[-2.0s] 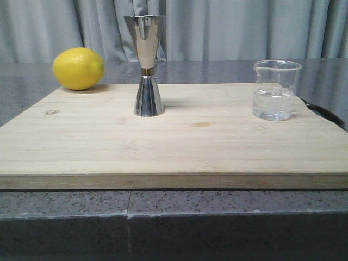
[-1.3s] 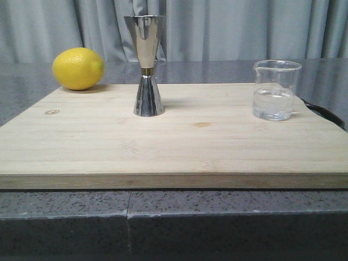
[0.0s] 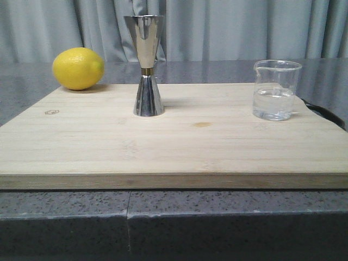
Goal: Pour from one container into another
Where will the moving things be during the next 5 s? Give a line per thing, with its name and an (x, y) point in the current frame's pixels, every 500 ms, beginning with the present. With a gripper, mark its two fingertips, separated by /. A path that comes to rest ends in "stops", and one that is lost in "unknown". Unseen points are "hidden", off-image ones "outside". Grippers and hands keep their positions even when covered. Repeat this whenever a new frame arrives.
steel double-cone jigger: (147, 66) (147, 66) (147, 66) (147, 66) (147, 66) (147, 66) (147, 66) (147, 66) (144, 59) (143, 41) (146, 38)
robot's left gripper: outside outside outside outside (102, 53)/(142, 54) (125, 72)/(163, 77) (141, 77)/(179, 82) (147, 76)/(174, 80) (156, 75)/(166, 76) (155, 56)/(166, 56) (161, 45)/(171, 45)
robot's right gripper: outside outside outside outside outside outside outside outside outside (332, 62)/outside (278, 91)/(309, 84)

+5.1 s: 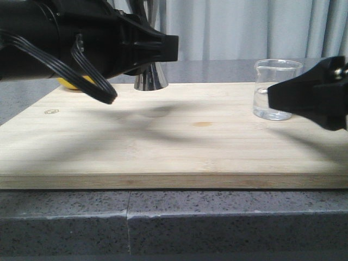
steel double-cone jigger: (147, 38) (147, 39) (148, 41) (148, 41) (151, 43) (156, 45) (172, 55) (184, 60) (185, 61) (187, 63) (190, 65)
small clear glass beaker: (276, 90) (276, 90) (276, 90) (276, 89) (271, 83) (264, 76) (244, 29) (223, 1) hidden hidden hidden
robot's left gripper: (161, 47)/(172, 46) (162, 50)/(172, 50) (162, 50)/(173, 50) (162, 51)/(173, 51) (162, 51)/(173, 51) (172, 55)/(182, 55) (189, 69)/(199, 69) (202, 76)/(213, 76) (203, 76)/(213, 77) (208, 80)/(219, 80) (209, 80)/(219, 81)
robot's right gripper: (267, 98)/(298, 89) (258, 97)/(288, 88) (245, 93)/(274, 86) (241, 93)/(269, 86) (234, 82)/(255, 76) (229, 77)/(249, 70) (208, 31)/(227, 20) outside outside outside outside

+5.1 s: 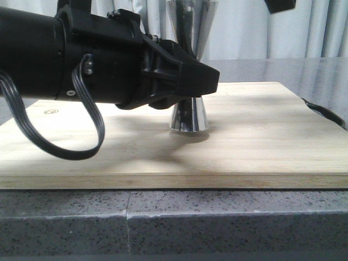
robot's right gripper: outside outside outside outside outside outside outside (200, 0)/outside outside outside outside

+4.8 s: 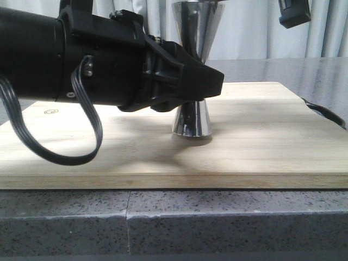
steel double-cone jigger: (196, 69) (196, 67) (196, 67) (196, 67) (196, 67) (196, 67) (196, 67) (195, 66) (192, 65) (191, 64) (183, 60)
small clear glass beaker: hidden hidden hidden hidden hidden hidden hidden hidden hidden (250, 27) (246, 47)
robot's left gripper: (213, 83)/(223, 84) (214, 81)/(224, 82) (214, 81)/(224, 82) (214, 81)/(224, 82) (214, 81)/(224, 82) (214, 81)/(224, 82) (214, 81)/(223, 82) (213, 79)/(223, 80) (209, 78)/(219, 79) (210, 78)/(219, 78) (201, 74)/(210, 74)
robot's right gripper: outside outside outside outside outside outside outside outside outside (222, 18)/(239, 14) (217, 55)/(233, 48)

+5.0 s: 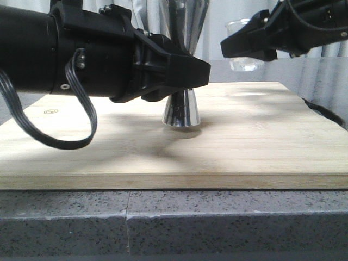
steel double-cone jigger: (183, 60) (184, 59) (184, 59) (184, 59) (184, 59) (179, 56) (148, 42) (127, 41) (112, 46) (107, 57) (107, 62)
small clear glass beaker: (246, 45) (250, 78) (243, 81) (244, 81) stops
robot's left gripper: (201, 74)/(210, 74) (202, 73)/(211, 72) (202, 73)/(211, 72) (202, 73)/(211, 72) (202, 73)/(211, 72) (201, 72)/(210, 72) (148, 51)/(155, 51) (141, 52)/(147, 52) (135, 58)/(142, 58) (124, 66)/(131, 67) (125, 70)/(131, 70)
robot's right gripper: (217, 52)/(232, 44) (221, 85)/(237, 78) (212, 86)/(228, 81) (214, 84)/(230, 80) (212, 88)/(233, 82) (205, 26)/(235, 23) outside outside stops

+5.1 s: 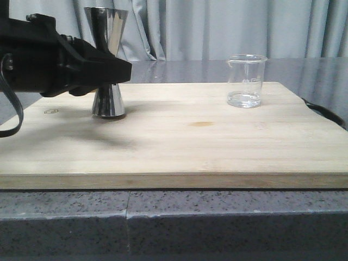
steel double-cone jigger: (107, 62) (110, 69) stops
robot's left gripper: (125, 71)/(131, 71) (128, 75)/(134, 75) (128, 75)/(135, 75) (127, 74)/(136, 75) (124, 71)/(141, 73) (112, 73)/(140, 77) (90, 59)/(119, 54) outside outside stops

